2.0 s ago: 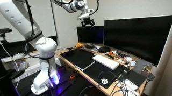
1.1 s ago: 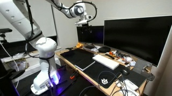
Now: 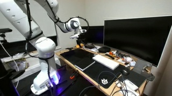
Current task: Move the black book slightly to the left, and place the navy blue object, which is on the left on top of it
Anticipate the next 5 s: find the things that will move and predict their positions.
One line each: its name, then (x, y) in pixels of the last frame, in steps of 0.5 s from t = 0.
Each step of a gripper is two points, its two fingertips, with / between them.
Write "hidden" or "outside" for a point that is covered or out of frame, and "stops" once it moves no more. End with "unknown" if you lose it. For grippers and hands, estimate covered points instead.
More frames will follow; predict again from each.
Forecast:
black book: (85, 63) (85, 63) (85, 63) (85, 63) (85, 63) (85, 63) (85, 63) (85, 64) (85, 64) (85, 64) (85, 60)
gripper: (86, 47)/(81, 48) (85, 48)/(80, 48) (84, 50)/(80, 51) (85, 55)/(81, 56) (85, 57)/(81, 58) (85, 59)/(81, 60) (86, 59)/(82, 60) (86, 59)/(83, 61) (86, 60)/(83, 63) (85, 61)/(84, 62) (85, 59)/(84, 59)

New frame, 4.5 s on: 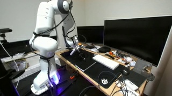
black book: (85, 64) (85, 60) (84, 56) (79, 52) (76, 50) (75, 50) (75, 50) (75, 49) (76, 50) (78, 52) (78, 53)
gripper: (85, 61)/(84, 62) (85, 58)/(84, 59) (85, 51)/(84, 52) (79, 48)/(78, 48) (76, 46)/(75, 47) (75, 46)/(75, 46) (75, 46)/(75, 47) (75, 46)/(75, 46) (76, 47)/(76, 47) (77, 48)/(77, 49) (78, 50)/(78, 50)

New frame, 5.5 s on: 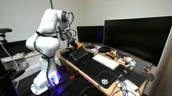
gripper: (79, 50)/(78, 51) (78, 52)/(78, 52) (78, 52)/(78, 53) (78, 50)/(76, 52) (76, 46)/(73, 49) (74, 44)/(70, 46) (72, 45)/(68, 46) (69, 47)/(65, 48) (68, 51)/(64, 51) (68, 51)/(65, 50) (70, 53)/(67, 52)

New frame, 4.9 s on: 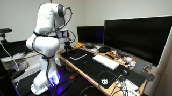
navy blue case: (68, 54) (68, 54) (69, 53) (69, 51) (71, 50) (73, 50) (75, 50) (77, 52) (78, 55) stops
gripper: (70, 52)/(67, 52) (70, 54)/(67, 54) (69, 54)/(68, 54) (69, 52)/(68, 52) (70, 49)/(68, 49) (71, 49)/(70, 49) (75, 51)/(73, 51) (78, 53)/(77, 53) (79, 56)/(78, 56) (79, 55)/(77, 55) (79, 55)/(76, 55)

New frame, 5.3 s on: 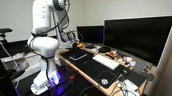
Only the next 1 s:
gripper: (79, 53)/(76, 53) (76, 51)/(73, 51) (73, 50)/(69, 50)

